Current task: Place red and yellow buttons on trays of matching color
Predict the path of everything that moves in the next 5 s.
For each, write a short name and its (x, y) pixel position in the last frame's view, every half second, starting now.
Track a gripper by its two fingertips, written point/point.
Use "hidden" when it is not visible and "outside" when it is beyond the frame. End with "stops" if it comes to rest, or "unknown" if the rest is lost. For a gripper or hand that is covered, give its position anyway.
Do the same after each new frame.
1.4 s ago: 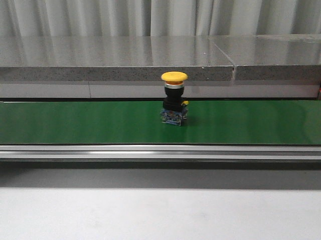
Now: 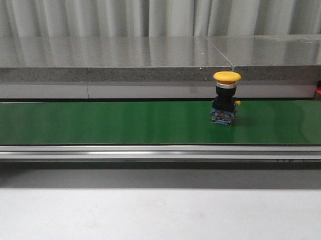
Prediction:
yellow push button: (225, 98) (246, 98) (267, 98) (287, 98) (306, 98) (316, 98) hidden hidden hidden hidden hidden
robot's right gripper: outside outside outside outside (315, 97)/outside (306, 99)/outside outside outside outside outside outside

